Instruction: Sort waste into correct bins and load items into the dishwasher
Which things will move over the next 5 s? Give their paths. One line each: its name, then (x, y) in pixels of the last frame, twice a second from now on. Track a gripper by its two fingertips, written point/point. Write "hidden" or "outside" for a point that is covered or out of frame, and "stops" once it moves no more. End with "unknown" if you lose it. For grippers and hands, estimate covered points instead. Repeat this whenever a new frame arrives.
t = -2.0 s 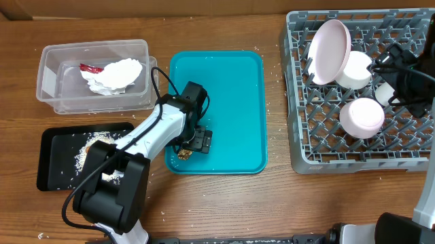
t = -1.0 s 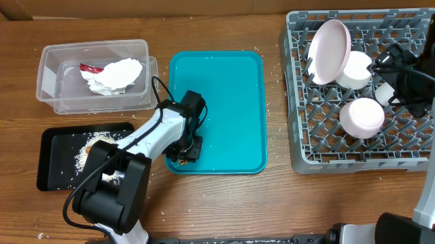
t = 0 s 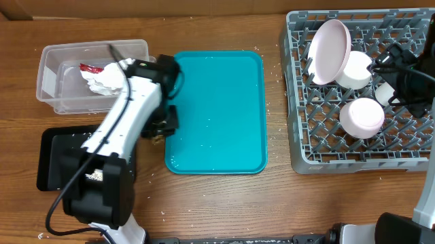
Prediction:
brown food scrap: (158, 136) hidden (120, 140) stops
robot's left gripper: (155, 138)/(168, 137) (106, 145)/(118, 138) (87, 151)/(100, 140) (93, 146)/(107, 132) (106, 155)/(124, 141) (120, 194)/(151, 174) (121, 198)/(152, 178) (126, 181)/(163, 177) (151, 154)/(183, 168) (154, 146)/(185, 163) (148, 137)/(182, 155)

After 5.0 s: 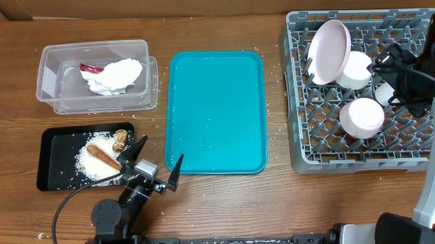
robot's left gripper: (148, 137)/(182, 155) (143, 140)/(177, 153) (140, 140)/(174, 151) (136, 137)/(172, 148) (132, 138)/(168, 147) stops
robot's right gripper: (375, 69)/(406, 98) (375, 69)/(406, 98) (375, 69)/(406, 98) (375, 69)/(406, 98) (375, 69)/(406, 98) (375, 69)/(406, 98) (375, 69)/(406, 98) (375, 69)/(406, 98) (375, 69)/(406, 98) (375, 68)/(407, 98) (376, 58)/(411, 86)

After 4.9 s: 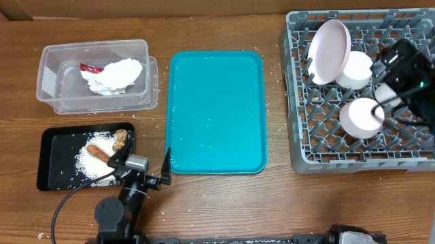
robot's right gripper: (380, 55)/(414, 85) (346, 97)/(378, 114) (340, 123)/(368, 133) (333, 131)/(360, 136) (328, 130)/(353, 132) (325, 130)/(352, 131) (316, 136)/(348, 136) stops

